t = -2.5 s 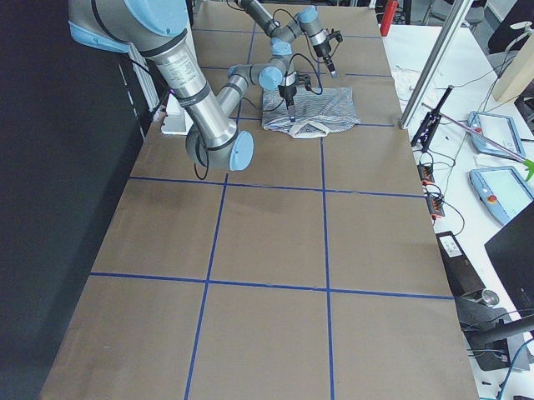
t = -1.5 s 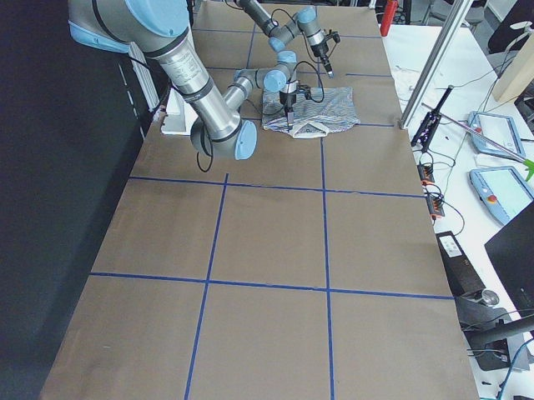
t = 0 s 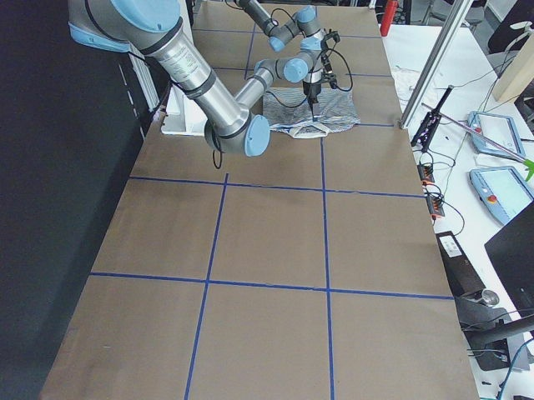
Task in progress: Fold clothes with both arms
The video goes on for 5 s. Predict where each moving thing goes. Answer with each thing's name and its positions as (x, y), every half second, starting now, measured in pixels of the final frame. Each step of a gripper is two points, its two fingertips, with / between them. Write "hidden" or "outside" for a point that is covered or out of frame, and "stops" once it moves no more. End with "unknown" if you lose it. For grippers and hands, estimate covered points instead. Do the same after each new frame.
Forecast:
robot's right gripper: (311, 111)/(315, 121) (314, 113)/(317, 123) (311, 119)/(314, 128) (318, 129)/(323, 139) (328, 123)/(332, 133) (330, 113)/(333, 124) (333, 119)/(335, 130) (342, 126)/(345, 137) (322, 110)/(318, 123) (287, 115)/(280, 125) (275, 117)/(267, 126)

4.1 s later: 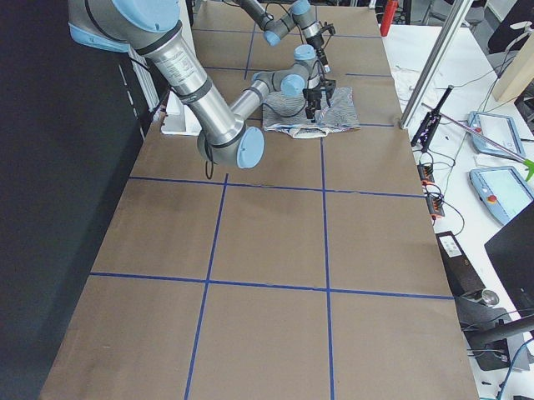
robot's left gripper: (328, 71)/(329, 72) (328, 71)/(329, 72) (328, 71)/(329, 73) (328, 71)/(329, 73) (328, 71)/(329, 73) (328, 71)/(329, 73) (328, 71)/(329, 73) (327, 71)/(328, 73) (327, 70)/(328, 72) (325, 71)/(326, 72) (290, 80)/(293, 80)
robot's right gripper: (317, 110)/(311, 123) (284, 115)/(276, 125) (275, 117)/(266, 126) (273, 118)/(265, 127) (273, 121)/(265, 130) (272, 123)/(265, 130) (271, 125)/(266, 130) (271, 124)/(267, 128) (270, 122)/(269, 123) (268, 121)/(267, 122) (261, 120)/(261, 120)

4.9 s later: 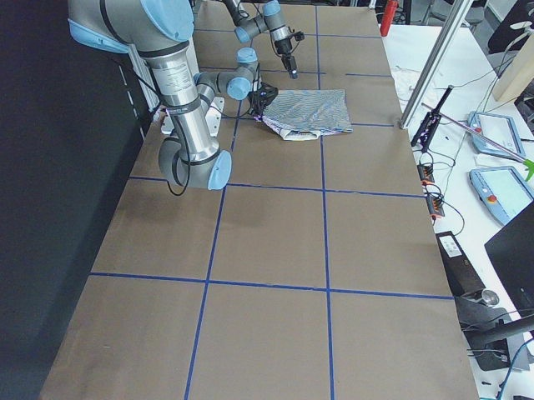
striped shirt: (305, 112) (304, 113) (303, 113) (303, 113) (303, 113) (299, 114) (289, 116) (283, 117) (288, 117) (293, 118) (297, 118)
robot's left gripper: (295, 79)/(297, 79) (265, 87)/(268, 88) (258, 90)/(261, 92) (257, 92)/(260, 93) (258, 92)/(259, 94) (257, 91)/(257, 91) (254, 83)/(254, 83) (241, 79)/(241, 79) (254, 77)/(254, 77) (279, 78)/(279, 78) (313, 85)/(313, 85)
robot's right gripper: (262, 120)/(261, 120) (260, 120)/(259, 121) (260, 120)/(259, 121) (260, 120)/(259, 121) (259, 119)/(259, 120) (259, 120)/(258, 121) (252, 125)/(251, 126) (237, 118)/(237, 119) (264, 111)/(263, 111) (293, 112)/(292, 113) (321, 123)/(319, 125)

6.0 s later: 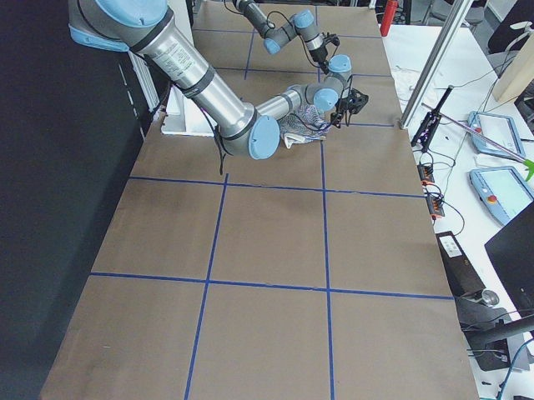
robot's left gripper: (326, 81)/(328, 83) (299, 101)/(299, 101) (299, 109)/(299, 109) (320, 106)/(320, 106) (343, 88)/(343, 88) (347, 62)/(347, 62) (347, 36)/(347, 36) (347, 6)/(347, 6) outside outside outside
robot's right gripper: (350, 122)/(340, 136) (348, 131)/(340, 146) (348, 130)/(339, 146) (347, 132)/(338, 147) (347, 131)/(338, 147) (358, 139)/(349, 157) (350, 149)/(342, 169) (343, 208)/(342, 233) (320, 244)/(323, 273) (316, 246)/(320, 275) (314, 249)/(319, 278)

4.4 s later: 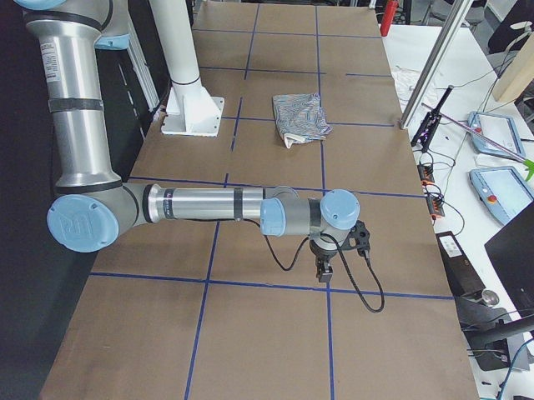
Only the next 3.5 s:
robot's left gripper: outside outside outside/(299, 0) stops

